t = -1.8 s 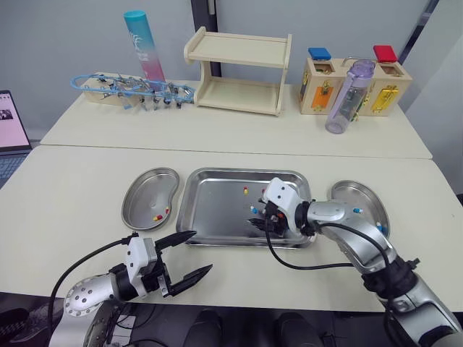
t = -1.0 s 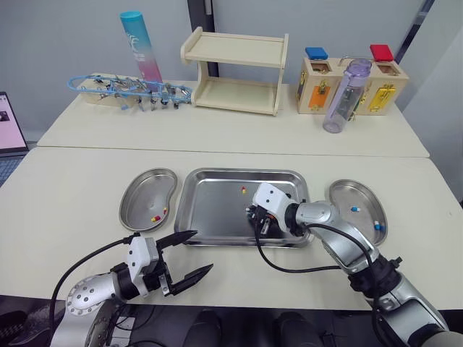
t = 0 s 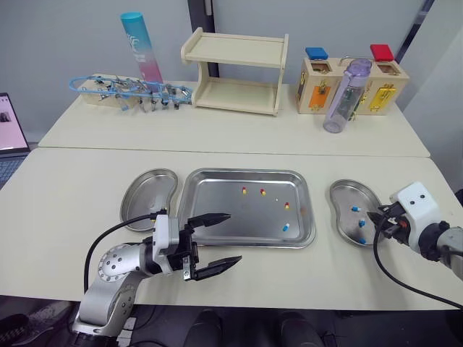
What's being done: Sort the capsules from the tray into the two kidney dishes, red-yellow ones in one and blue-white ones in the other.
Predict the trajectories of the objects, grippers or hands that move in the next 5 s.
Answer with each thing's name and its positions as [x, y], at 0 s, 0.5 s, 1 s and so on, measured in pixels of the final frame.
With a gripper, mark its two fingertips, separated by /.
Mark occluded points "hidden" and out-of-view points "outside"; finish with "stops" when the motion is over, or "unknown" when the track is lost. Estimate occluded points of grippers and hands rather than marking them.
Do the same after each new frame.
blue-white capsule: [362, 223] [364, 227] [365, 231] [366, 232] [366, 232] [366, 232] [366, 232] [365, 232] [364, 231] [364, 231] [359, 228]
red-yellow capsule: [245, 190] [245, 190] [245, 190] [245, 190] [245, 190] [245, 190] [244, 190] [242, 190] [242, 190] hidden [192, 196]
left gripper: [231, 215]/[242, 256] [152, 229]/[173, 257] [72, 242]/[103, 257] [42, 252]/[77, 262] [58, 249]/[91, 259] [100, 228]/[127, 246] [182, 192]/[197, 217] [235, 181]/[243, 202] [243, 183]/[250, 203] [246, 187]/[249, 197] [207, 180]/[208, 184]
right gripper: [378, 207]/[367, 213] [408, 214]/[395, 228] [437, 220]/[422, 243] [442, 232]/[426, 262] [378, 233]/[362, 267] [328, 231]/[311, 265] [307, 227]/[286, 255] [298, 228]/[276, 255] [296, 227]/[274, 254] [297, 222]/[275, 250] [279, 214]/[262, 246]

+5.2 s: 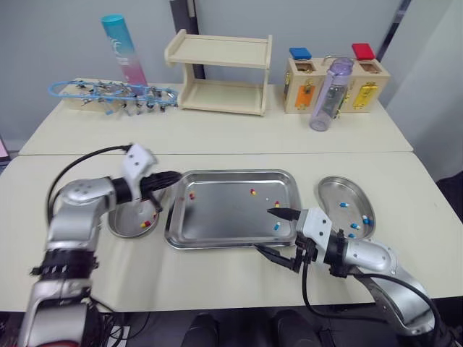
blue-white capsule: [355, 226] hidden [363, 231] [362, 231] [363, 231] [365, 231] hidden hidden [365, 231] stops
red-yellow capsule: [192, 196] [236, 193] [245, 198] [241, 198] [245, 199] [244, 198] [245, 197] [245, 197] [243, 197] hidden hidden
red-yellow capsule: [253, 192] [263, 192] stops
blue-white capsule: [277, 226] [286, 228] stops
red-yellow capsule: [277, 205] [287, 206] stops
left gripper: [181, 174]/[182, 176] [160, 179]/[164, 184] [179, 180]/[192, 199] [102, 200]/[130, 214] [54, 248]/[87, 255] [57, 252]/[90, 259] [78, 234]/[107, 248] [139, 211]/[161, 228] [219, 189]/[231, 207] [237, 186]/[244, 200] [239, 188]/[244, 197]
right gripper: [266, 210]/[253, 244] [261, 208]/[248, 242] [294, 216]/[278, 247] [373, 208]/[353, 237] [423, 217]/[408, 247] [397, 226]/[387, 260] [338, 223]/[323, 255] [306, 222]/[288, 251] [298, 224]/[279, 252] [295, 222]/[276, 251] [294, 220]/[275, 248]

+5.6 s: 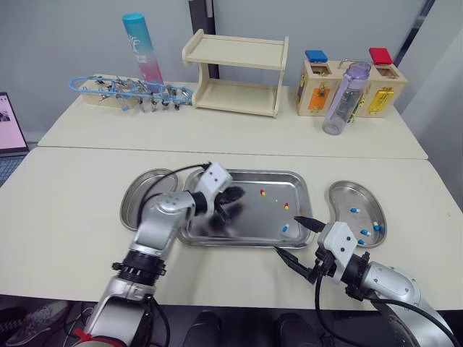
left gripper: [242, 190]/[244, 194] [169, 180]/[172, 183] [135, 181]/[150, 186] [87, 194]/[120, 203] [43, 233]/[78, 237] [39, 250]/[74, 253] [57, 244]/[90, 249] [106, 219]/[131, 233] [155, 195]/[173, 217] [207, 180]/[220, 203] [257, 181]/[267, 195]
right gripper: [293, 218]/[273, 246] [269, 213]/[254, 247] [259, 208]/[247, 243] [304, 213]/[293, 247] [390, 220]/[378, 251] [422, 224]/[407, 251] [407, 223]/[392, 251] [367, 225]/[350, 252] [327, 227]/[309, 254] [301, 226]/[280, 253] [296, 223]/[273, 249]

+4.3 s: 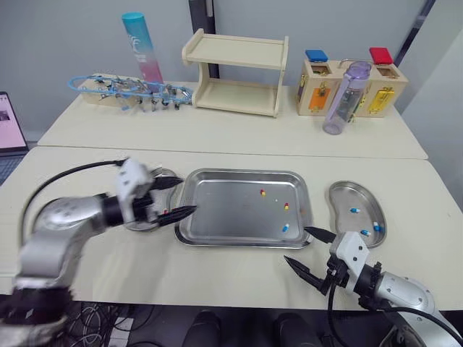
red-yellow capsule: [263, 192] [263, 192] [263, 192] hidden hidden hidden hidden [132, 208] [132, 208] [130, 210] [128, 212]
left gripper: [184, 180]/[198, 207] [243, 179]/[254, 196] [263, 185]/[272, 198] [264, 186]/[268, 190] [239, 169]/[243, 175] [170, 176]/[180, 180] [119, 178]/[149, 184] [60, 192]/[95, 201] [16, 255]/[53, 263] [65, 265]/[89, 288] [162, 246]/[174, 285]
right gripper: [303, 228]/[284, 255] [298, 224]/[276, 250] [295, 224]/[271, 250] [291, 222]/[269, 248] [281, 216]/[261, 246] [263, 209]/[249, 244] [266, 208]/[255, 244] [347, 208]/[336, 241] [415, 213]/[401, 242] [431, 217]/[418, 246] [436, 222]/[425, 254]

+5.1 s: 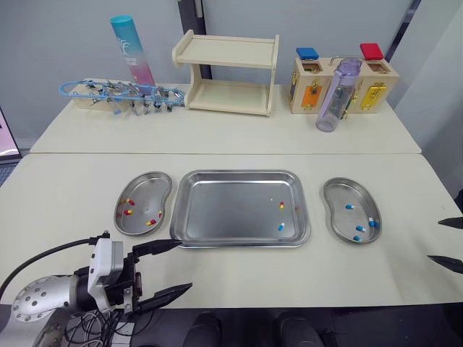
blue-white capsule: [281, 227] [285, 227] [284, 227] [283, 227] [278, 226] [315, 215] [355, 213] [359, 235] stops
left gripper: [183, 241]/[192, 283] [195, 236]/[206, 276] [203, 231]/[213, 272] [201, 231]/[213, 271] [203, 228]/[216, 267] [222, 220]/[231, 266] [233, 214]/[239, 261] [196, 208]/[211, 244] [84, 211]/[112, 226] [53, 238]/[84, 249] [67, 231]/[95, 244]
right gripper: [438, 223]/[427, 256] [341, 204]/[345, 228] [284, 213]/[294, 233] [276, 223]/[287, 240] [276, 223]/[279, 229] [313, 213]/[315, 218] [355, 202]/[353, 211] [375, 189]/[360, 217] [411, 208]/[397, 240] [431, 227]/[416, 255] [398, 236]/[385, 267]

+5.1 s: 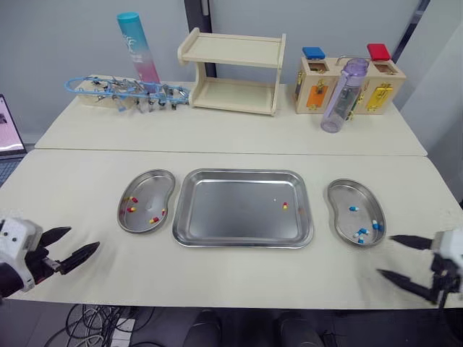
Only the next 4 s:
red-yellow capsule: [284, 205] [284, 205] [285, 206] [287, 206] [287, 206] [288, 207] [243, 192] [177, 184] [150, 201]
left gripper: [72, 228]/[100, 242] [134, 205]/[153, 227] [228, 188]/[235, 215] [277, 193]/[282, 216] [286, 198]/[291, 215] [289, 204]/[291, 211] [244, 190]/[246, 195] [177, 183]/[181, 186] [140, 180]/[161, 187]
right gripper: [389, 237]/[376, 269] [325, 232]/[307, 262] [321, 235]/[300, 260] [321, 236]/[298, 260] [324, 236]/[298, 259] [324, 232]/[298, 255] [302, 219]/[283, 249] [278, 212]/[267, 247] [270, 213]/[261, 249]

